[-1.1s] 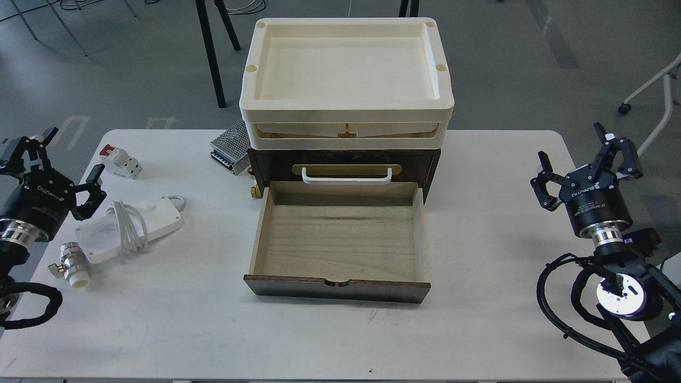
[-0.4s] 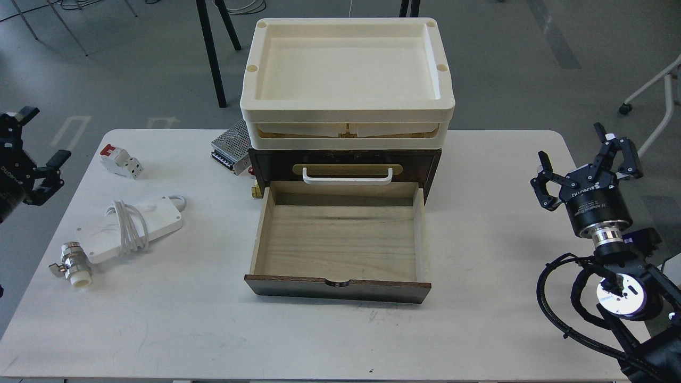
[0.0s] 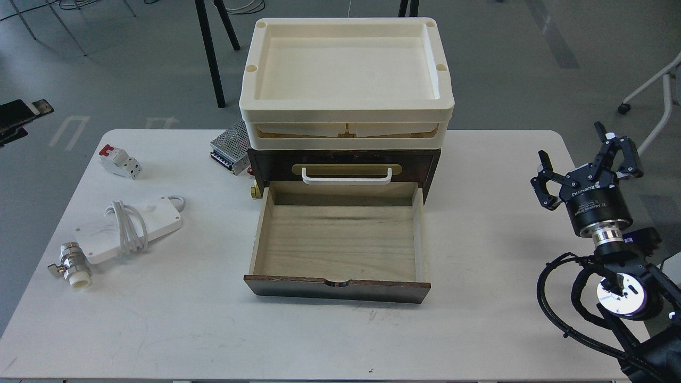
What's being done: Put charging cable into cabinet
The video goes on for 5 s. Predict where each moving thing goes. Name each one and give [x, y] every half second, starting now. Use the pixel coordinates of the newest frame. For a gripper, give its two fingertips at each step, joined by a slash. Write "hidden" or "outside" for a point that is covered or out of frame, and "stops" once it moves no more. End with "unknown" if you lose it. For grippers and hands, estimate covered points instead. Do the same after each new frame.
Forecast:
white power strip with coiled cable: [130, 229] [130, 229] [130, 229] [130, 229] [132, 228] [135, 226] [123, 225] [78, 194] [4, 30] hidden hidden
robot's left gripper: [46, 120]/[18, 139] [82, 181]/[40, 175] [133, 206]/[97, 199] [136, 217]/[99, 213] [130, 229]/[93, 227] [145, 233]/[120, 232] [128, 240]/[127, 240] [87, 216]/[87, 216] outside outside [289, 22]/[289, 21]

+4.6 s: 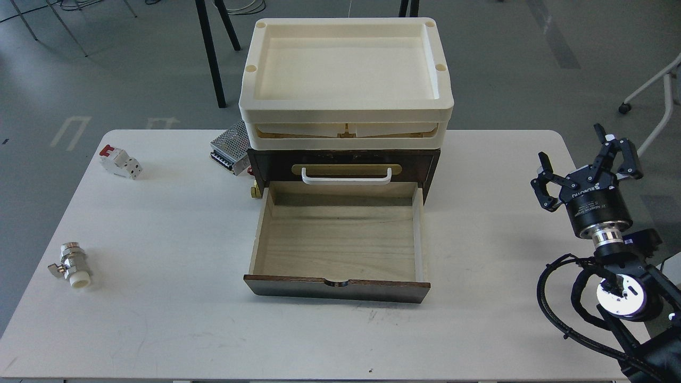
white power strip with coiled cable: hidden hidden [351, 199] [349, 230] [341, 230] [340, 241] [340, 250] stops
robot's left gripper: outside [321, 95]/[320, 94] [329, 228]/[328, 227] [338, 242]/[337, 241] [331, 241]/[330, 240] [333, 252]/[328, 247] [343, 256]/[321, 240] [315, 229]/[293, 214] [193, 143]/[188, 171] [131, 116]/[152, 154] [102, 114]/[139, 147]

